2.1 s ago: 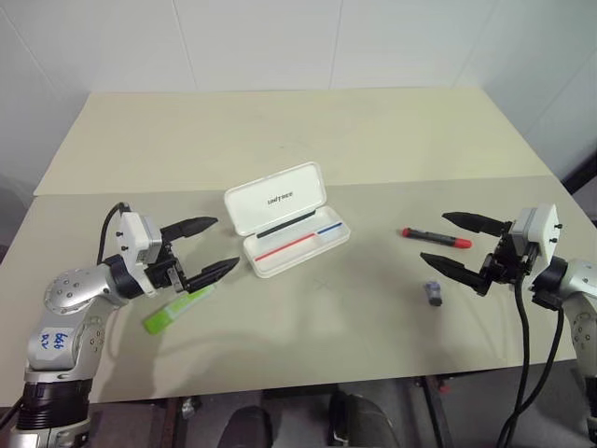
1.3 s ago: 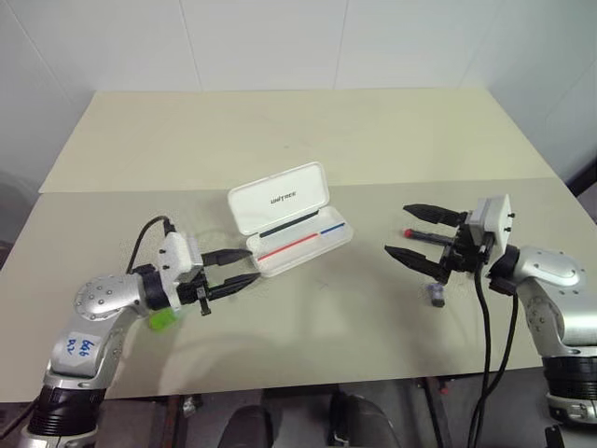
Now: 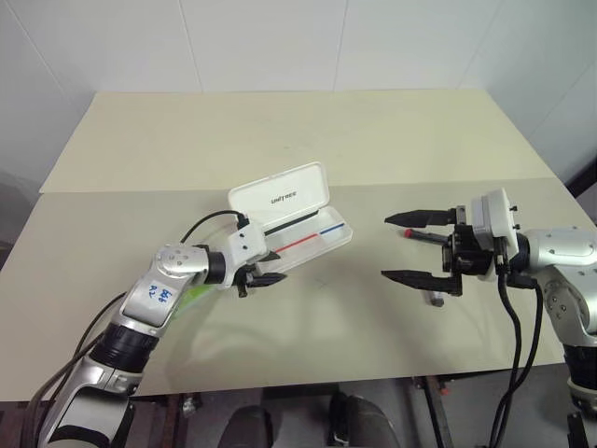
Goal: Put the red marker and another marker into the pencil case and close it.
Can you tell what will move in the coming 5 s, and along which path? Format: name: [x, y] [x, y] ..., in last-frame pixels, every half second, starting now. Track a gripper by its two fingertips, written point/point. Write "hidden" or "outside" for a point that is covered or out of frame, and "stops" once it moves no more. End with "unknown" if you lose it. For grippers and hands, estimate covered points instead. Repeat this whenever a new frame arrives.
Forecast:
white pencil case: [290, 219] [298, 222] [311, 237] [327, 256] stops
red and black marker: [437, 238] [437, 238] [437, 238] [437, 238] [437, 238] [437, 238] [437, 238] [437, 238] [436, 243] [433, 245] [418, 240]
left gripper: [281, 258]/[287, 276] [285, 267]/[287, 274] [292, 281]/[295, 290] [301, 300]/[304, 309] [299, 297]/[301, 310] [295, 283]/[300, 315] [285, 272]/[291, 307] [259, 247]/[263, 287] [240, 224]/[246, 265] [238, 226]/[246, 267] [239, 237]/[246, 277]
right gripper: [384, 220]/[381, 273] [382, 205]/[380, 260] [386, 214]/[385, 267] [391, 226]/[391, 275] [408, 234]/[409, 280] [406, 229]/[407, 275] [417, 213]/[415, 254] [429, 215]/[421, 247] [421, 229]/[412, 251] [419, 233]/[413, 243] [403, 228]/[398, 240]

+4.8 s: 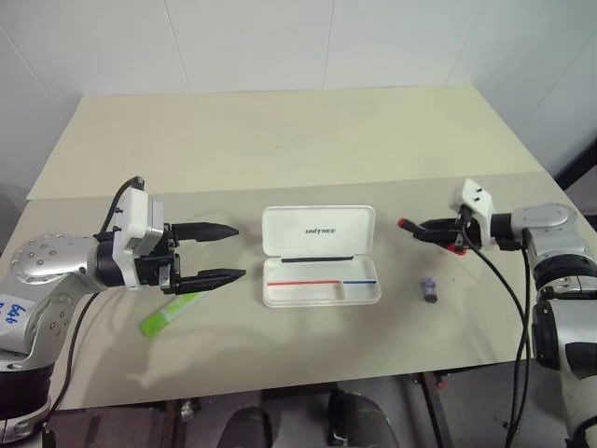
red and black marker: [432, 236] [396, 245] [340, 270] [322, 271] [321, 265] stops
green highlighter: [177, 308] [177, 308] [177, 308] [177, 308] [177, 308] [177, 308] [177, 308] [177, 308] [179, 309] [190, 296] [226, 278]
left gripper: [240, 231]/[246, 272] [237, 246]/[244, 285] [240, 250]/[248, 287] [241, 249]/[249, 287] [242, 250]/[251, 287] [224, 262]/[235, 296] [198, 276]/[212, 306] [172, 290]/[188, 315] [181, 296]/[193, 314] [194, 285]/[203, 300] [231, 268]/[237, 286]
right gripper: [418, 225]/[412, 235] [382, 232]/[378, 248] [325, 260]/[323, 273] [306, 258]/[309, 281] [303, 248]/[316, 295] [339, 241]/[352, 292] [374, 227]/[380, 275] [409, 213]/[409, 259] [401, 217]/[406, 268] [396, 219]/[401, 270] [420, 218]/[420, 265]

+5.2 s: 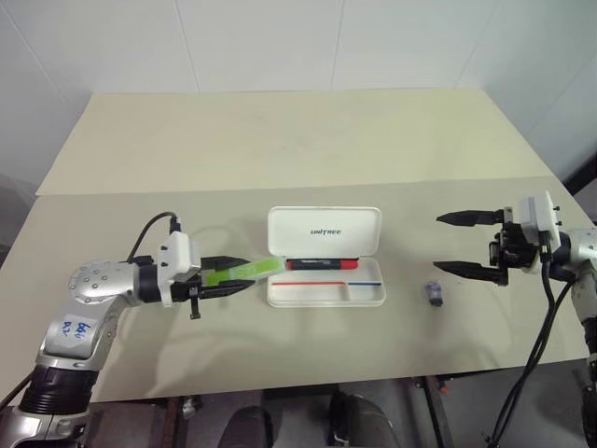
green highlighter: [245, 272] [290, 276] [310, 279] [313, 288] [310, 292] stops
small purple eraser: [434, 293] [434, 293] [434, 293] [434, 293] [434, 293] [434, 293] [434, 293] [434, 293] [427, 280] [417, 259] [393, 264]
left gripper: [252, 262]/[256, 282] [296, 267]/[299, 286] [315, 270]/[319, 289] [317, 275]/[321, 298] [316, 267]/[319, 302] [313, 256]/[318, 301] [297, 250]/[302, 297] [280, 245]/[287, 294] [275, 244]/[281, 293] [271, 246]/[278, 294] [264, 249]/[273, 298]
right gripper: [436, 218]/[433, 263] [458, 238]/[449, 282] [459, 242]/[448, 287] [457, 240]/[446, 284] [452, 238]/[440, 282] [446, 246]/[430, 284] [445, 262]/[421, 292] [443, 279]/[413, 301] [434, 270]/[407, 285] [418, 251]/[401, 260] [387, 257]/[381, 268]

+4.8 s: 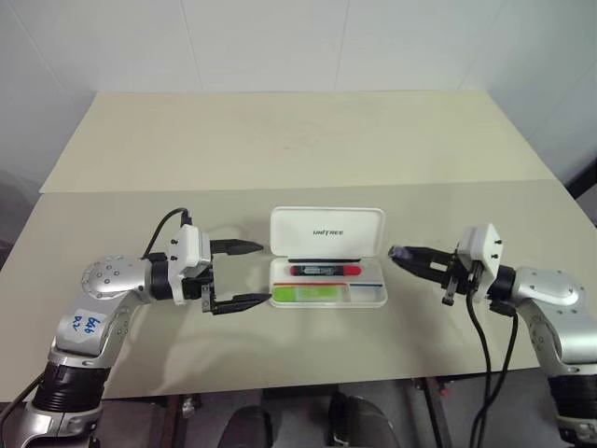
white pencil case: [325, 256] [325, 256] [325, 256] [325, 256] [325, 256] [325, 256] [325, 256] [332, 254] [334, 254] [334, 254] [337, 263]
small purple eraser: [402, 253] [379, 281] [367, 292] [366, 293] [366, 293] [366, 293] [366, 293] [370, 295] stops
left gripper: [264, 247]/[272, 296] [264, 250]/[274, 300] [263, 250]/[274, 299] [254, 250]/[261, 282] [242, 250]/[244, 262] [230, 190]/[232, 194] [267, 214]/[268, 217] [288, 234]/[289, 238] [275, 210]/[276, 214] [279, 196]/[280, 199] [302, 208]/[303, 212]
right gripper: [396, 245]/[389, 256] [373, 275]/[369, 287] [359, 266]/[359, 300] [378, 248]/[377, 291] [403, 232]/[401, 278] [414, 220]/[409, 266] [414, 221]/[409, 266] [413, 225]/[405, 270] [414, 229]/[405, 274] [416, 224]/[406, 269] [416, 223]/[406, 267]

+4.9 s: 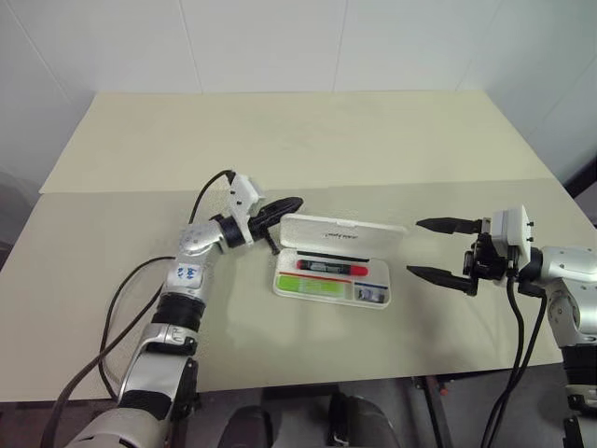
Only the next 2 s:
white pencil case: [337, 259] [337, 276] stops
left gripper: [302, 199]/[303, 203] [301, 246]/[301, 250] [317, 262]/[317, 266] [311, 252]/[312, 258] [304, 243]/[306, 250]
right gripper: [416, 223]/[406, 267] [416, 223]/[406, 267] [416, 225]/[404, 269] [410, 224]/[397, 266] [404, 222]/[391, 263]

